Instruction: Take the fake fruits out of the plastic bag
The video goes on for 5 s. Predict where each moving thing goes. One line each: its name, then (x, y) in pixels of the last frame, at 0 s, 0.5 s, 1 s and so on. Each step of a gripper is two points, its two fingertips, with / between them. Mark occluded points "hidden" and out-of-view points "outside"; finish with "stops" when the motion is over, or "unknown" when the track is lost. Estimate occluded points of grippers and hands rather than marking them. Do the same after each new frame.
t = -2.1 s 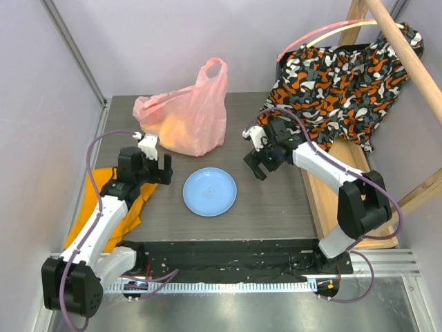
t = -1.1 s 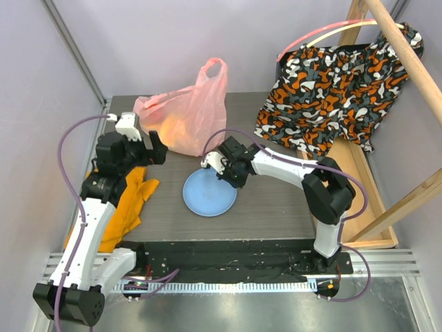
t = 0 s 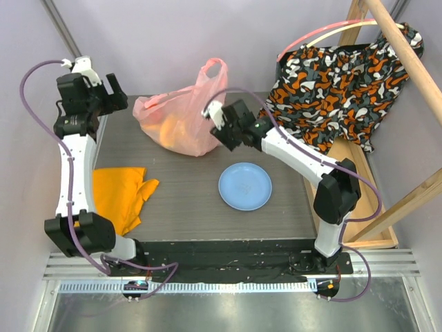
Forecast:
pink plastic bag: (185, 116) (185, 116) (185, 116) (183, 134) (184, 142) (184, 142) (184, 135) (185, 107) (181, 118) stops
red fake tomato: hidden hidden hidden hidden (180, 168) (180, 168) (176, 161) (164, 135) hidden hidden hidden
yellow banana bunch: (173, 131) (173, 131) (173, 131) (184, 150) (181, 154) (181, 154) (181, 154) hidden (173, 120) stops
yellow-green fake mango: hidden hidden hidden (155, 143) hidden hidden hidden hidden (160, 127) stops
robot's left gripper: (103, 102)/(127, 96) (139, 105)/(160, 110) (148, 107)/(149, 107) (146, 131)/(147, 131) (155, 141)/(155, 142) (155, 141)/(155, 141) (157, 116)/(158, 116) (151, 52)/(152, 52) (160, 101)/(160, 101) (163, 109)/(163, 109) (160, 112)/(161, 112)
robot's right gripper: (225, 143)/(233, 133) (205, 109)/(222, 96) (205, 89)/(223, 77) (201, 86)/(220, 78) (190, 96)/(208, 88) (180, 109)/(197, 98) (194, 79)/(194, 79) (234, 42)/(234, 42) (236, 61)/(259, 56) (213, 103)/(231, 102) (184, 81)/(200, 78)

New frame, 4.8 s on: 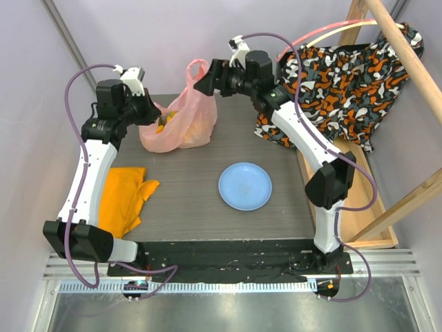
pink plastic bag: (181, 120) (181, 120) (180, 117) (210, 88) (216, 122) (210, 120) (208, 99) (212, 97) (220, 126) (221, 134) (219, 137)
red fake tomato: hidden hidden (162, 141) (210, 118) (198, 139) (195, 139) hidden hidden hidden (204, 144) hidden
yellow banana bunch: (173, 122) (173, 122) hidden hidden (209, 125) (211, 119) (208, 107) (216, 106) (223, 130) (219, 142) hidden
yellow banana bunch: (193, 133) (193, 133) (189, 136) (228, 113) (236, 126) hidden hidden hidden hidden hidden hidden
orange fake fruit: hidden hidden hidden hidden (228, 121) (226, 115) (222, 93) (220, 74) hidden hidden hidden
yellow-green fake mango: (160, 127) (160, 127) hidden (208, 125) hidden hidden hidden hidden hidden hidden hidden
robot's left gripper: (160, 112)/(161, 112) (160, 113)/(160, 113) (158, 116)/(158, 116) (158, 49)/(159, 49) (174, 110)/(174, 110) (178, 81)/(179, 81) (163, 42)/(163, 42) (168, 99)/(168, 99) (185, 165)/(186, 165) stops
robot's right gripper: (194, 87)/(211, 85) (178, 82)/(194, 79) (188, 74)/(188, 74) (238, 26)/(239, 26) (261, 110)/(261, 109) (242, 85)/(242, 85) (247, 34)/(247, 34) (258, 91)/(258, 91) (258, 141)/(267, 135) (227, 150)/(231, 145) (204, 174)/(207, 170)

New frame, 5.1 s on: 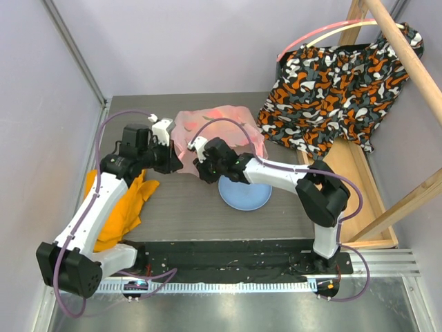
pink plastic bag: (218, 138) (218, 140) (215, 144) (206, 147) (202, 149) (202, 149) (209, 151) (208, 146) (202, 146) (203, 145) (207, 143)
red fake tomato: hidden hidden (195, 149) (191, 152) (189, 155) (189, 155) (191, 152) (188, 153) (183, 156) hidden hidden
robot's left gripper: (182, 165)/(182, 165) (181, 172)/(181, 172) (181, 175)/(181, 175) (181, 184)/(181, 184) (183, 189)/(183, 189) (183, 188)/(183, 189) (183, 173)/(184, 173) (182, 169)/(182, 169) (178, 173)/(178, 173) (175, 176)/(175, 176) (174, 172)/(174, 171)
robot's right gripper: (202, 176)/(205, 172) (193, 149)/(207, 139) (187, 150)/(206, 142) (184, 156)/(203, 150) (184, 155)/(197, 151) (184, 155)/(195, 152) (194, 147)/(194, 146) (188, 156)/(198, 152) (171, 159)/(192, 155) (181, 163)/(189, 162) (193, 151)/(193, 151)

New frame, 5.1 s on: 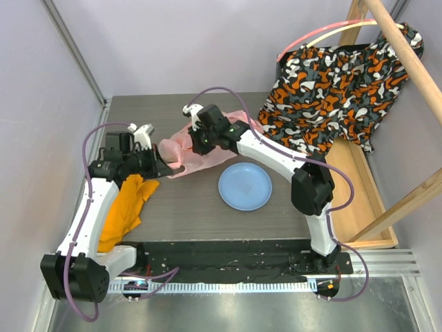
pink plastic bag: (207, 143) (200, 148) (196, 151) (191, 154) (191, 151) (194, 152) (197, 150) stops
red fake tomato: hidden hidden (188, 159) (184, 160) (184, 160) (189, 156) (194, 154) hidden (251, 168) hidden (232, 173)
yellow banana bunch: hidden hidden (197, 158) (196, 158) (192, 159) (196, 155) (196, 152) (193, 150) stops
yellow-green fake mango: hidden (179, 154) (175, 157) (173, 159) (173, 160) hidden (175, 157) stops
robot's left gripper: (172, 171)/(172, 171) (163, 180)/(163, 180) (163, 188)/(164, 188) (165, 194)/(165, 194) (166, 193)/(166, 193) (165, 181)/(165, 181) (161, 169)/(161, 169) (158, 165)/(158, 165) (155, 168)/(155, 168) stops
robot's right gripper: (194, 152)/(195, 151) (188, 174)/(198, 166) (183, 167)/(200, 160) (175, 159)/(194, 152) (177, 165)/(193, 158) (175, 155)/(189, 143) (198, 167)/(205, 149) (255, 194)/(247, 175) (258, 178)/(248, 162) (253, 177)/(242, 157) (223, 164)/(222, 138)

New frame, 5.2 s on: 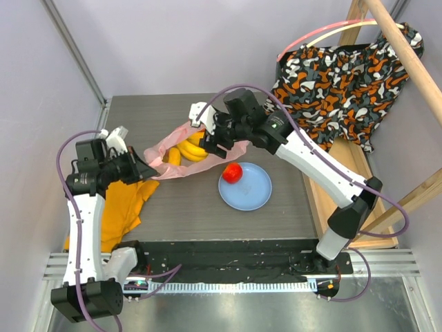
pink plastic bag: (197, 149) (191, 154) (188, 157) (186, 158) (186, 156) (188, 152) stops
yellow banana bunch: (193, 151) (190, 155) (188, 158) (187, 160) (184, 151) (187, 159) (214, 189) (237, 195) (238, 192) (237, 191) (242, 192)
yellow banana bunch: (202, 139) hidden hidden hidden hidden hidden (196, 142) stops
yellow-green fake mango: (174, 157) (170, 162) (169, 167) (169, 168) (169, 164) stops
robot's left gripper: (156, 171)/(156, 171) (155, 181)/(155, 181) (159, 197)/(160, 197) (159, 197)/(160, 197) (159, 191)/(159, 191) (154, 164)/(154, 164) (151, 155)/(151, 155) (151, 155)/(151, 155) (148, 155)/(149, 155) (148, 158)/(148, 158) (149, 160)/(149, 159)
robot's right gripper: (207, 150)/(211, 130) (198, 156)/(203, 148) (181, 165)/(194, 148) (190, 164)/(198, 153) (187, 160)/(192, 152) (188, 162)/(191, 153) (231, 188)/(230, 176) (258, 206)/(258, 196) (246, 197)/(248, 188) (239, 205)/(247, 185) (211, 167)/(215, 148)

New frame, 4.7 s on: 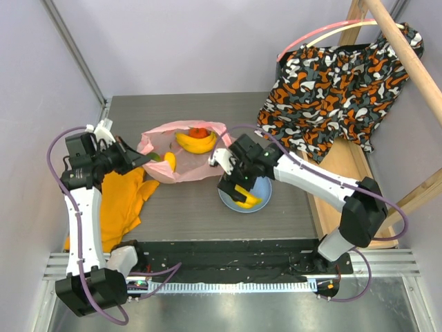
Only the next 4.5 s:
pink plastic bag: (186, 152) (191, 155) (189, 155) (189, 154) (188, 156) (187, 156) (184, 161) (197, 163) (194, 150) (168, 133)
yellow banana bunch: (195, 143) (193, 143) (191, 144) (189, 151) (189, 152) (172, 144) (208, 129) (230, 135) (223, 111) (247, 109)
orange fake fruit: (198, 134) hidden hidden hidden hidden hidden (197, 145) hidden hidden hidden
yellow-green fake mango: (169, 161) (169, 162) (168, 165) (165, 172) (166, 173) (166, 170) (168, 172) hidden hidden hidden
robot's left gripper: (148, 158)/(148, 158) (152, 163)/(152, 163) (155, 179)/(155, 179) (155, 185)/(155, 185) (156, 186)/(156, 186) (151, 166)/(152, 165) (149, 155)/(149, 155) (148, 153)/(149, 152) (145, 129)/(145, 129) (101, 86)/(101, 86)
robot's right gripper: (234, 199)/(242, 179) (205, 165)/(209, 150) (197, 157)/(201, 141) (197, 163)/(198, 143) (197, 164)/(195, 154) (188, 156)/(188, 145) (216, 152)/(218, 140) (252, 160)/(256, 152) (209, 126)/(211, 125) (262, 94)/(267, 89)

